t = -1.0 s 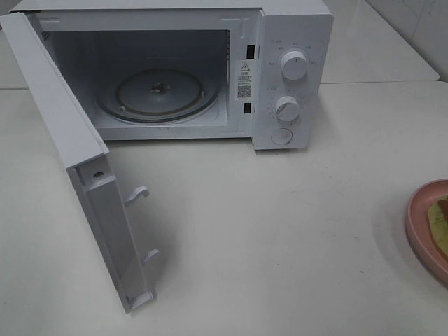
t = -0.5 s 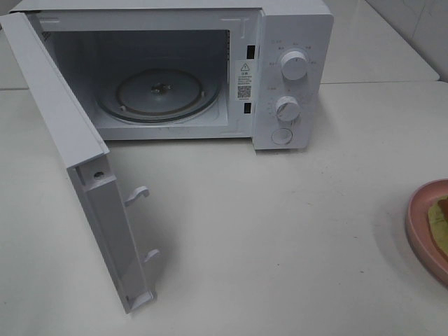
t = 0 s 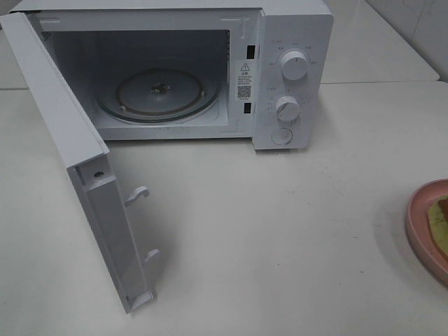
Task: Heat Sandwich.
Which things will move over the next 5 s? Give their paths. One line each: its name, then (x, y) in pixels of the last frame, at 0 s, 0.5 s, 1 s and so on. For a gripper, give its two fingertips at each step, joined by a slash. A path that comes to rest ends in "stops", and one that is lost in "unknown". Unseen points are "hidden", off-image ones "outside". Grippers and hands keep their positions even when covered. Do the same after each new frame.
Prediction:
white microwave door: (72, 151) (72, 151) (72, 151) (72, 151) (72, 151) (72, 151) (72, 151) (72, 151) (72, 151) (72, 151) (93, 138)

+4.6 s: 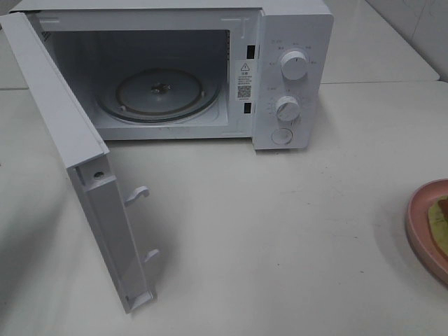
white microwave door: (72, 151) (98, 135) (125, 119) (139, 100) (143, 88) stops
black robot gripper: outside outside (128, 81)/(140, 119) (165, 67)/(182, 101) (207, 56)/(230, 84) (232, 59)/(256, 87) (211, 72)/(237, 98) (195, 114)/(212, 139) (140, 155)/(151, 190) outside outside

